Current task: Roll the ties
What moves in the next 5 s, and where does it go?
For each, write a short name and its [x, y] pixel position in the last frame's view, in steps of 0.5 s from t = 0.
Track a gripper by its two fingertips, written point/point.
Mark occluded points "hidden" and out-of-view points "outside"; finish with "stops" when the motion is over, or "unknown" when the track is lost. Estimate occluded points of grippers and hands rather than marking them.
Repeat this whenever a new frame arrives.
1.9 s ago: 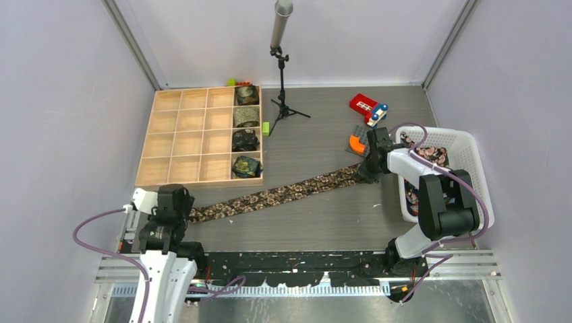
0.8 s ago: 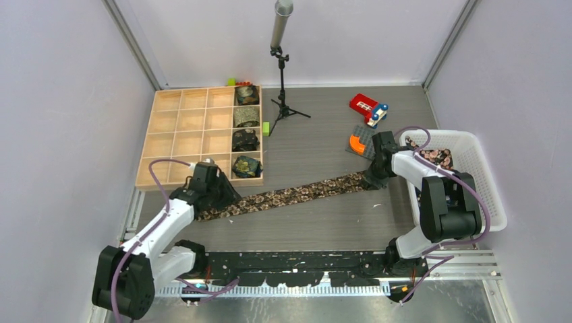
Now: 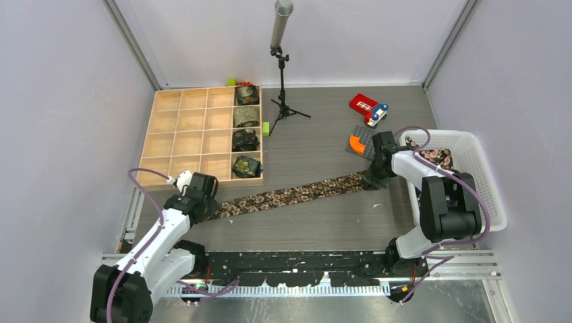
robot's left gripper: [206, 212]/[213, 207] [205, 217]/[217, 208] [207, 213]/[217, 206] [208, 211]/[214, 208] [208, 205]/[209, 204] [206, 206]/[207, 206] [201, 213]/[208, 206] [195, 210]/[208, 197] [195, 209]/[208, 197] [189, 209]/[204, 197] [186, 210]/[196, 199]
robot's right gripper: [368, 187]/[371, 188] [368, 187]/[371, 188] [368, 187]/[371, 188] [368, 187]/[371, 188] [368, 187]/[370, 189] [368, 187]/[370, 188] [368, 187]/[371, 189] [361, 181]/[370, 187] [348, 178]/[354, 181] [355, 176]/[359, 179] [354, 176]/[358, 178]

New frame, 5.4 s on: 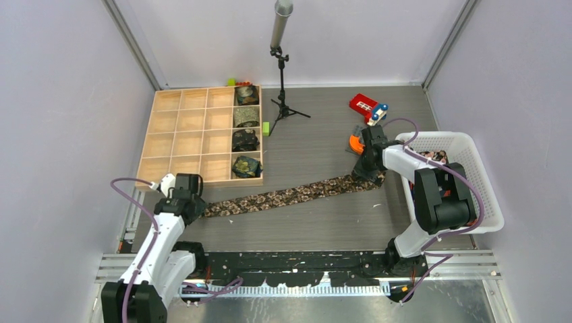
robot's left gripper: [193, 214]/[200, 207] [189, 213]/[196, 205] [192, 208]/[193, 207] [185, 207]/[185, 206] [184, 214]/[184, 213] [182, 210]/[182, 209] [183, 207]/[183, 206] [195, 195]/[196, 195] [217, 199]/[217, 198] [230, 201]/[231, 200] [213, 199]/[232, 190]
robot's right gripper: [354, 178]/[358, 180] [355, 181]/[359, 183] [355, 181]/[359, 183] [332, 184]/[336, 185] [256, 186]/[257, 186] [212, 201]/[213, 201] [201, 208]/[202, 208] [242, 197]/[242, 197] [269, 191]/[270, 191] [273, 188]/[274, 188] [259, 191]/[272, 191]

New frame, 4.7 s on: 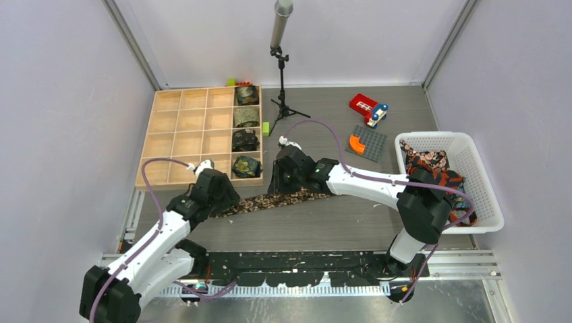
robot's left gripper: [225, 202]/[238, 196] [199, 197]/[218, 187] [189, 196]/[207, 187] [188, 196]/[207, 188] [185, 199]/[206, 189] [194, 199]/[208, 193] [215, 208]/[221, 205] [196, 214]/[212, 202] [203, 216]/[213, 208] [207, 213]/[216, 206] [199, 202]/[210, 194]
robot's right gripper: [269, 192]/[275, 192] [235, 190]/[250, 189] [230, 199]/[244, 198] [234, 202]/[240, 202] [219, 204]/[219, 204] [232, 203]/[233, 203] [229, 196]/[229, 196] [233, 206]/[234, 206] [236, 207]/[237, 207] [233, 206]/[238, 206] [231, 207]/[241, 204]

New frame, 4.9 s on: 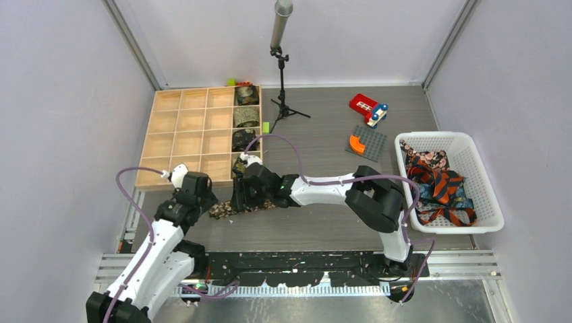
robot's left gripper: [200, 205]/[211, 197] [199, 196]/[211, 192] [202, 200]/[213, 196] [197, 199]/[211, 192] [188, 199]/[209, 184] [199, 215]/[211, 202] [201, 215]/[212, 203] [205, 214]/[215, 204] [211, 212]/[216, 207] [212, 207]/[213, 207] [210, 203]/[211, 203]
robot's right gripper: [231, 206]/[243, 203] [227, 229]/[228, 229] [220, 218]/[220, 218] [220, 217]/[220, 217] [221, 206]/[221, 206] [237, 190]/[238, 190] [233, 203]/[233, 203] [236, 204]/[236, 204] [235, 205]/[235, 205] [235, 205]/[235, 204] [229, 206]/[229, 206]

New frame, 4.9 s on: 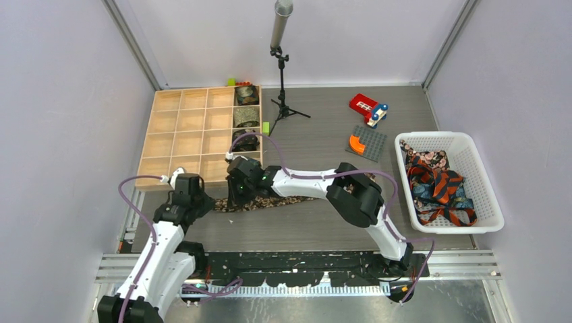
robot's left gripper: [211, 203]/[212, 203] [210, 203]/[210, 203] [207, 196]/[208, 195] [205, 196]/[206, 196] [204, 196]/[205, 196] [204, 197]/[205, 196] [204, 197]/[204, 196] [203, 196]/[204, 196] [202, 196]/[203, 196] [214, 200]/[215, 199] [218, 199]/[218, 199]
robot's right gripper: [229, 206]/[230, 206] [221, 204]/[222, 204] [218, 208]/[218, 208] [222, 206]/[222, 206] [216, 211]/[217, 211] [223, 215]/[224, 215] [222, 198]/[223, 198] [217, 202]/[217, 202] [211, 203]/[211, 203] [218, 207]/[219, 207] [229, 196]/[230, 196]

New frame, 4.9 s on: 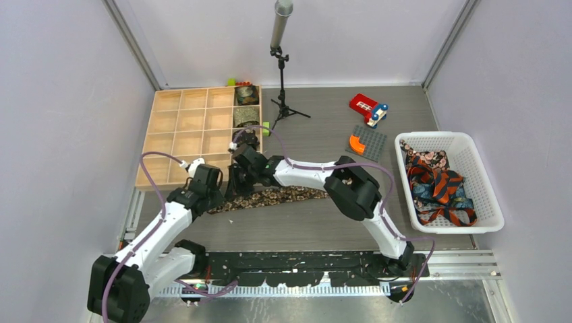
robot's left gripper: [217, 200]/[218, 199] [220, 201]/[227, 198] [216, 198]/[241, 189] [200, 199]/[224, 185] [193, 210]/[211, 193] [194, 212]/[210, 197] [199, 212]/[215, 198] [206, 207]/[219, 197] [209, 206]/[222, 197] [202, 204]/[212, 195] [206, 209]/[214, 202]
robot's right gripper: [227, 198]/[227, 198] [244, 193]/[245, 193] [246, 194]/[248, 194] [232, 189]/[239, 188] [225, 200]/[234, 199] [228, 201]/[233, 201] [234, 205]/[235, 205] [236, 204]/[237, 204] [245, 202]/[246, 202] [237, 202]/[238, 202] [235, 204]/[236, 204]

